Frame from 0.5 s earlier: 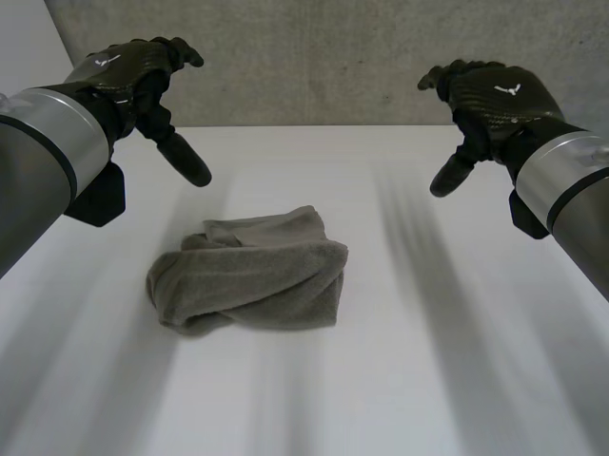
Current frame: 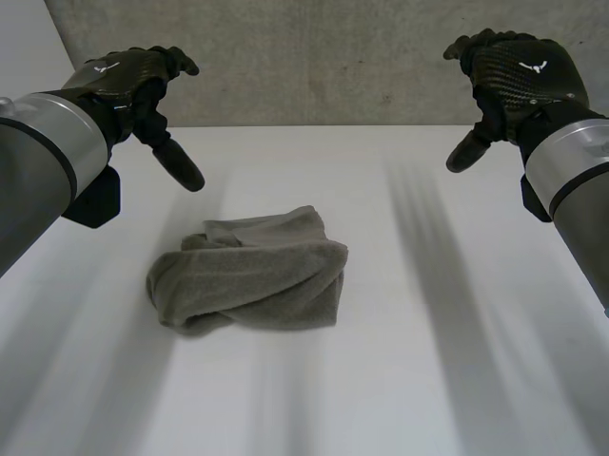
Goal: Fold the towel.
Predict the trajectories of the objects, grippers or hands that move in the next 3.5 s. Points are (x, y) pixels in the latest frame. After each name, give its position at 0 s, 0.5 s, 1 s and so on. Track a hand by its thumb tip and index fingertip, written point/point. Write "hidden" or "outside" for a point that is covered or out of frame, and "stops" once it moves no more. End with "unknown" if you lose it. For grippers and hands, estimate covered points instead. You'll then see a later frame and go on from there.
gray towel: (254, 273) (254, 271) (270, 265) (353, 243) (375, 235) (379, 237) (384, 240) (386, 242)
left robot hand: (198, 186)/(196, 72) (190, 230)/(201, 162) (187, 254)/(206, 224) (202, 199)/(214, 177) (292, 284)/(306, 236) (324, 298)/(333, 251) (336, 285)/(340, 247) (344, 277)/(344, 245)
right robot hand: (452, 168)/(446, 56) (390, 219)/(377, 153) (344, 254)/(323, 223) (362, 222)/(337, 191) (402, 245)/(374, 198) (420, 247)/(394, 199) (431, 241)/(409, 196) (438, 237)/(418, 195)

